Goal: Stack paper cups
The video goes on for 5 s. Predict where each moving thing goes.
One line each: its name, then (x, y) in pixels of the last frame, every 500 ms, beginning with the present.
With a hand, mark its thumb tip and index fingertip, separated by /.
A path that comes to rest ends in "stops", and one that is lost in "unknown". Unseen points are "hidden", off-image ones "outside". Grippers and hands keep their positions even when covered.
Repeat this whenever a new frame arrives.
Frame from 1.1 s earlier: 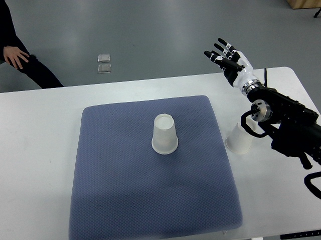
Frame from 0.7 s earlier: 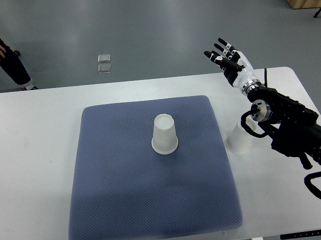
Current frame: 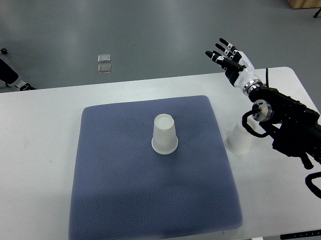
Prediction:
white paper cup: (241, 137) (241, 137) (241, 137) (241, 137) (241, 137) (241, 137) (241, 137) (241, 137) (237, 127) (225, 99) (203, 89)
white and black robot hand (right): (206, 53)/(220, 39) (214, 48)/(229, 33) (238, 58)/(242, 30) (256, 110)/(236, 83) (257, 139)/(227, 116) (250, 144)/(220, 124) (249, 144)/(222, 126) (246, 142)/(226, 130) (239, 130)/(225, 123) (229, 102)/(213, 94) (207, 92)/(190, 86)

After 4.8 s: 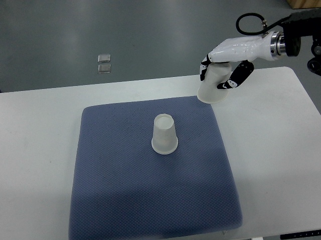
white paper cup: (214, 83) (186, 98) (174, 106) (171, 110) (168, 113) (165, 115) (164, 129) (164, 132) stops
white and black robot hand (right): (218, 87)/(202, 79) (191, 101)/(173, 95) (178, 108)/(160, 103) (175, 112)/(157, 107) (172, 116)/(154, 111) (173, 119)/(149, 108) (175, 115)/(143, 99) (183, 90)/(165, 71) (192, 60)/(193, 38) (200, 51)/(210, 31) (207, 56)/(218, 42)

